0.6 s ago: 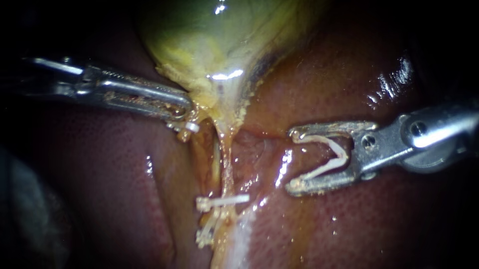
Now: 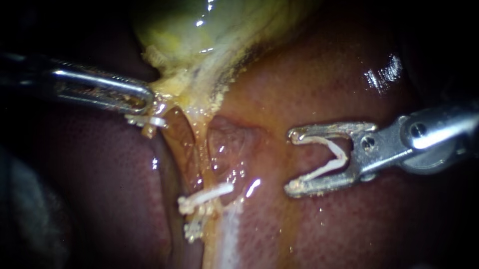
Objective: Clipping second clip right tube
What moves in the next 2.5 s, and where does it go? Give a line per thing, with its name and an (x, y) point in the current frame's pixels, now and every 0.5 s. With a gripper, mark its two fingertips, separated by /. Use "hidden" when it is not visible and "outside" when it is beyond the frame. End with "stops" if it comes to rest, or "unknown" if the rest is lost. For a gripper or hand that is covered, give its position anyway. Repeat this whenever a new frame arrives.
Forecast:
white V-shaped surgical clip: (320, 160) (286, 163) (238, 175) (210, 187) (205, 194) (200, 203)
right gripper: (290, 134)/(286, 189) (257, 137)/(252, 192) (219, 152)/(208, 201) (185, 170)/(177, 212) (175, 178)/(170, 223) (167, 190)/(164, 233)

